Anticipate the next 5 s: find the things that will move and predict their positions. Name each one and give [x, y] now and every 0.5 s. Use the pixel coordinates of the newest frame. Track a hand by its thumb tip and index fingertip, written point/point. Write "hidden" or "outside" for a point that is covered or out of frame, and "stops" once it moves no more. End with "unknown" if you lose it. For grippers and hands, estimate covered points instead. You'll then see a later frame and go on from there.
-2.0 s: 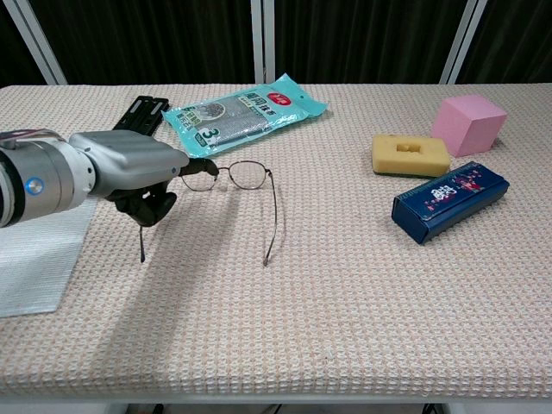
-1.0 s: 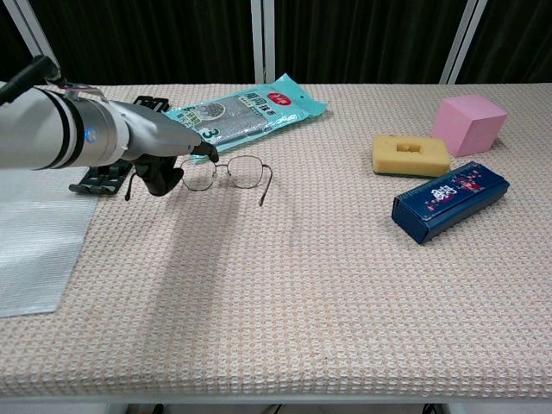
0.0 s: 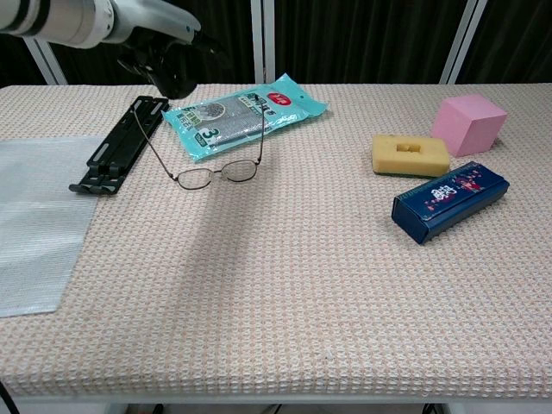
wire-frame eyeglasses: [210, 157] [210, 157] [210, 157] [210, 157] [210, 157] [215, 156] [221, 160] stops
silver and black robot hand: [191, 85]/[227, 65] [119, 28]/[138, 3] outside [43, 182]/[81, 147] [98, 174]/[118, 146] [136, 173]/[160, 141] [163, 181]/[186, 149] [170, 151]/[194, 117] [188, 77]/[225, 40] [233, 99]/[273, 76] [233, 108]/[274, 88]

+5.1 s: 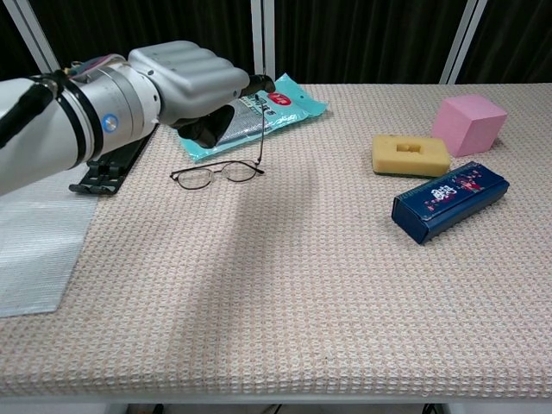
silver and black robot hand: [230, 110]/[272, 89] [223, 115]/[260, 100] [217, 127]/[253, 114] [206, 132]/[242, 120] [204, 121]/[243, 97] [216, 136]/[248, 106] [205, 155]/[228, 126] [181, 175]/[202, 148] [172, 179]/[194, 151] [173, 175]/[199, 146] [176, 184]/[203, 152]

